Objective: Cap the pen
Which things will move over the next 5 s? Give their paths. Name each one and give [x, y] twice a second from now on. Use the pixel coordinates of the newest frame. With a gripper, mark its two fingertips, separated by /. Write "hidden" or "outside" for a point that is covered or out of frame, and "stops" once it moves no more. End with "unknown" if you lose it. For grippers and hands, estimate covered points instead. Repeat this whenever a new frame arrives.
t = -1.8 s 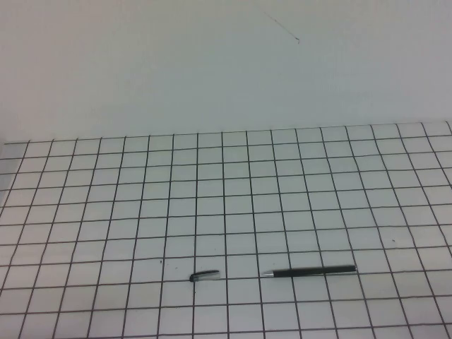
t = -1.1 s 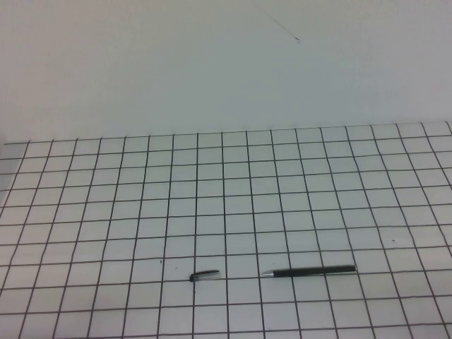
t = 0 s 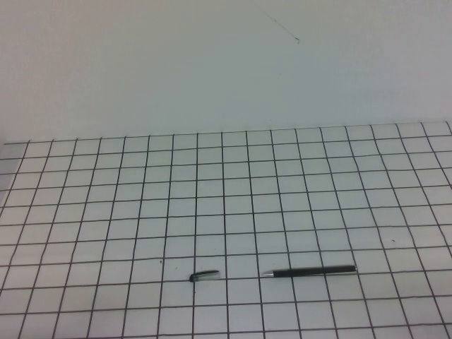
robot's left gripper: outside outside outside outside outside outside outside outside outside outside [1, 161]/[29, 180]

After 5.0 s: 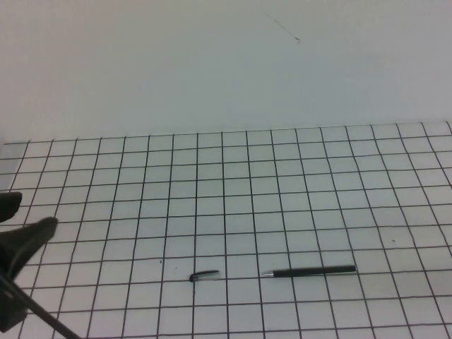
robot's left gripper: [1, 161]/[29, 180] [89, 158]/[104, 171] [145, 175]/[162, 192] [188, 212]/[196, 229] [197, 228]/[214, 251] [204, 230]/[218, 253] [216, 244]/[223, 270] [219, 255]/[220, 261] [219, 210]/[220, 216] [196, 181]/[197, 188] [163, 123]/[164, 132]

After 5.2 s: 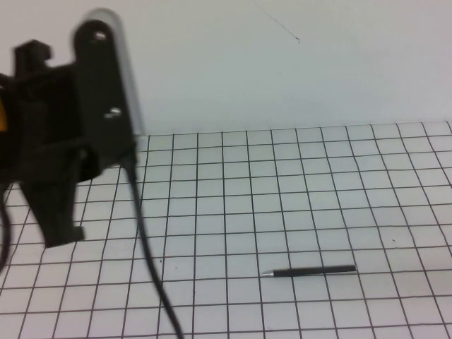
black pen: [309, 271] [309, 271] [309, 271] [309, 271] [309, 271] [309, 271] [309, 271] [308, 271] [304, 270] [300, 268] [297, 267]
clear pen cap with black clip: hidden [36, 249] [40, 332] [66, 338] [65, 337] [68, 336] [82, 338] [87, 338] [80, 337] [72, 336] [67, 335]
robot's left gripper: [122, 110]/[125, 119] outside [25, 307]/[28, 317] [50, 316]/[54, 326] [46, 306]/[50, 316] [50, 307]/[54, 317] [61, 310]/[66, 320] [71, 309]/[75, 318] [53, 309]/[58, 318] [45, 308]/[50, 317] [45, 308]/[50, 317]
robot's right gripper: outside outside outside [437, 231]/[437, 231] [347, 199]/[347, 199] [323, 238]/[324, 226] [317, 258]/[318, 238] [316, 251]/[316, 251] [313, 250]/[313, 250] [303, 255]/[304, 248] [293, 253]/[296, 236]

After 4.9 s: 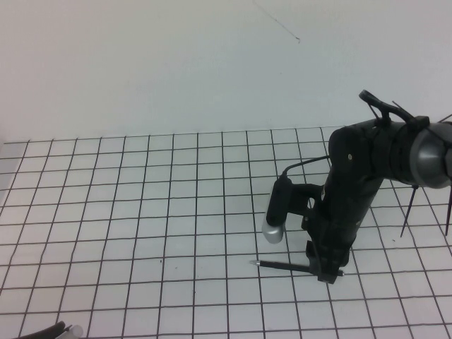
black pen: [297, 268] [297, 266] [298, 260] [243, 286] [189, 312] [134, 338] hidden hidden hidden hidden hidden
robot's left gripper: [45, 308]/[50, 317] [44, 307]/[49, 316] [42, 306]/[48, 315] [35, 301]/[40, 309] [39, 293]/[44, 301] [40, 303]/[44, 311] [59, 318]/[62, 326] [57, 319]/[59, 327] [59, 321]/[61, 329] [60, 326]/[62, 334] [68, 328]/[69, 336]
robot's right gripper: [294, 254]/[297, 237] [291, 256]/[295, 239] [295, 252]/[295, 252] [264, 235]/[264, 235] [189, 302]/[189, 302] outside outside outside outside outside outside

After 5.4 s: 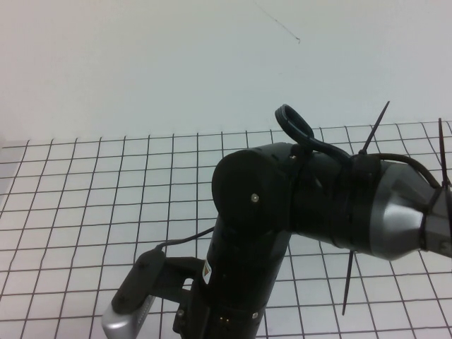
robot's left gripper: [69, 336]/outside [69, 337]/outside [70, 338]/outside outside [66, 336]/outside [66, 335]/outside [67, 332]/outside [67, 336]/outside outside outside outside

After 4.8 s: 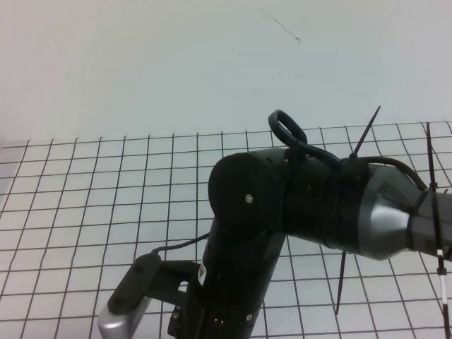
black pen: hidden hidden hidden hidden hidden hidden [200, 314] [256, 230] [274, 208] [269, 220] [266, 230]
clear pen cap with black clip: hidden hidden hidden hidden hidden hidden [149, 303] [239, 202] [268, 176] [262, 189] [256, 200]
robot's left gripper: outside outside outside outside outside outside [100, 337]/outside [80, 295]/[94, 321] [61, 293]/[70, 306] [31, 293]/[36, 299] outside
robot's right gripper: outside outside outside outside outside outside outside [255, 191]/[255, 191] [249, 204]/[257, 205] [243, 204]/[255, 201] [243, 145]/[243, 145]

